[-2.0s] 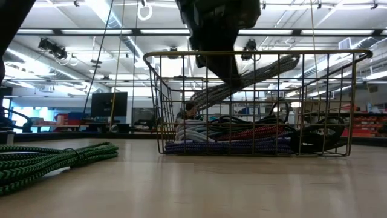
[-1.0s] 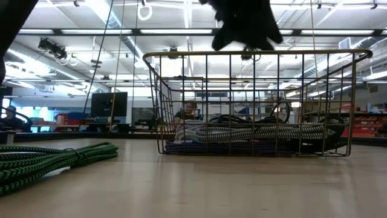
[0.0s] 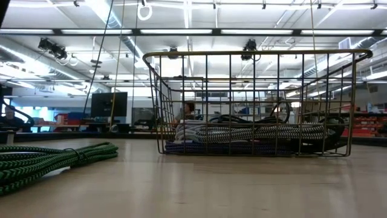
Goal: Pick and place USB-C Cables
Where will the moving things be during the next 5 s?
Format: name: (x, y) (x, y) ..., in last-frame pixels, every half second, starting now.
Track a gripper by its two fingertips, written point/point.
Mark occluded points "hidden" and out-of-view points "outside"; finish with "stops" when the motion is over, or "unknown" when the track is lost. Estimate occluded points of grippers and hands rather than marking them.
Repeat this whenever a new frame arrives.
black-and-white braided cable: (261, 133) (261, 133) (261, 133) (261, 133) (261, 133) (261, 133) (261, 133) (261, 133) (284, 110) (287, 119) (290, 127)
green braided cable: (51, 165) (51, 165) (51, 165) (51, 165) (51, 165) (51, 165) (52, 167) (60, 132) (182, 21) (208, 27) (234, 32)
gold wire basket: (256, 103) (256, 103) (256, 103) (256, 103) (256, 103) (256, 103) (256, 103) (256, 103) (270, 92) (275, 99) (280, 107)
robot's left gripper: outside (95, 18)/(102, 17) (37, 76)/(78, 75) (38, 88)/(90, 87) (29, 119)/(79, 122) (24, 156)/(76, 161) (43, 178)/(82, 181) (61, 149)/(66, 150) outside (186, 6)/(188, 5) (196, 35)/(197, 35)

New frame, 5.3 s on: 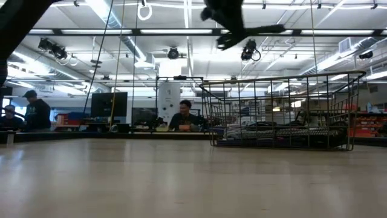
black-and-white braided cable: (291, 133) (291, 133) (292, 133) (291, 133) (288, 133) (287, 133) (287, 133) (287, 133) (287, 133) (287, 133) (282, 133)
green braided cable: (249, 35) (273, 48) (290, 78) (284, 98) (283, 114) (284, 124) stops
robot's left gripper: (240, 38)/(240, 38) (259, 44)/(259, 43) (276, 85)/(276, 85) (268, 102)/(268, 102) (262, 103)/(263, 103) (258, 88)/(262, 88) (234, 24)/(239, 22) (204, 8)/(206, 7) (191, 3)/(191, 3) (188, 4)/(188, 4) (186, 5)/(187, 5)
robot's right gripper: outside outside outside outside outside outside outside outside (337, 75)/(337, 75) (342, 88)/(342, 88) (330, 95)/(330, 95)

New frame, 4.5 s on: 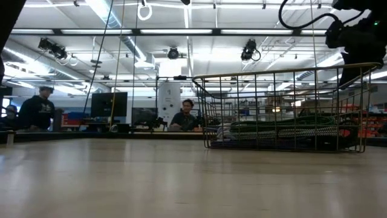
black-and-white braided cable: (287, 133) (282, 133) (259, 134) (237, 134) (237, 134) (234, 134) (220, 133) stops
green braided cable: (284, 124) (281, 124) (255, 124) (229, 124) (229, 124) (225, 124) (211, 124) (210, 124) (210, 123) (213, 123) (215, 122)
gold wire basket: (286, 108) (281, 108) (253, 106) (226, 103) (226, 103) (222, 103) (207, 102) (206, 102) (207, 102) (209, 102) (212, 103)
robot's right gripper: (342, 88)/(342, 88) (330, 95)/(330, 95) (291, 91)/(291, 91) (271, 93)/(271, 93) (284, 86)/(284, 86) (290, 91)/(290, 91) (274, 81)/(274, 81) (254, 44)/(254, 44) (266, 53)/(266, 53) (287, 56)/(287, 56) (270, 21)/(270, 21)

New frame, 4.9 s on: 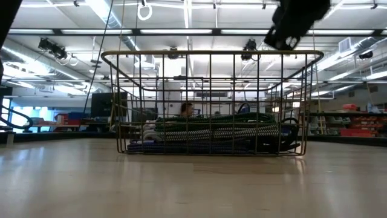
robot's right gripper: (278, 40)/(278, 40) outside outside outside (289, 4)/(289, 4) (260, 65)/(260, 65) (241, 77)/(241, 77) (245, 87)/(245, 87) (243, 91)/(243, 91) (242, 85)/(242, 85) (239, 3)/(239, 3)

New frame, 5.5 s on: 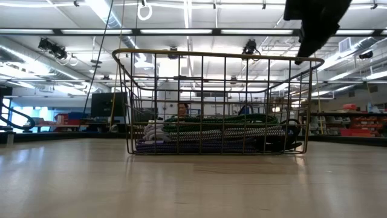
black-and-white braided cable: (228, 134) (228, 134) (224, 134) (223, 134) (217, 133) (207, 133) stops
green braided cable: (221, 123) (221, 123) (216, 123) (215, 123) (210, 123) (200, 122) stops
gold wire basket: (218, 102) (218, 102) (213, 102) (212, 102) (206, 102) (195, 104) stops
robot's left gripper: outside outside outside outside outside outside outside outside outside (94, 18)/(94, 18) (59, 83)/(59, 83)
robot's right gripper: (296, 62)/(296, 62) (301, 91)/(301, 91) (284, 82)/(284, 82) (287, 77)/(287, 77) (285, 76)/(285, 76) (285, 73)/(285, 73) (275, 40)/(275, 40) (255, 27)/(255, 27) outside outside outside

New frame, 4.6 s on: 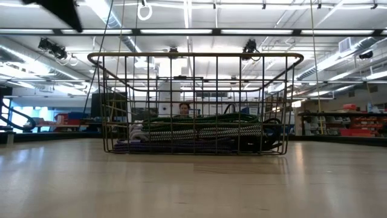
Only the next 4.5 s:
black-and-white braided cable: (207, 133) (207, 133) (207, 133) (207, 133) (209, 133) (219, 133) (228, 133) (231, 132) stops
green braided cable: (200, 122) (200, 122) (200, 122) (200, 122) (202, 122) (212, 122) (221, 122) (225, 122) stops
gold wire basket: (195, 104) (195, 104) (195, 104) (195, 104) (198, 103) (211, 102) (222, 101) (227, 101) stops
robot's left gripper: (85, 30)/(85, 30) (62, 96)/(62, 96) (94, 106)/(94, 106) (116, 104)/(116, 104) (129, 98)/(130, 98) (144, 104)/(144, 104) (153, 106)/(153, 105) (156, 73)/(156, 72) (138, 56)/(138, 56) (138, 56)/(138, 56)
robot's right gripper: outside outside outside outside outside outside (315, 1)/(315, 1) (338, 54)/(338, 54) (330, 67)/(330, 67) (317, 85)/(317, 85)

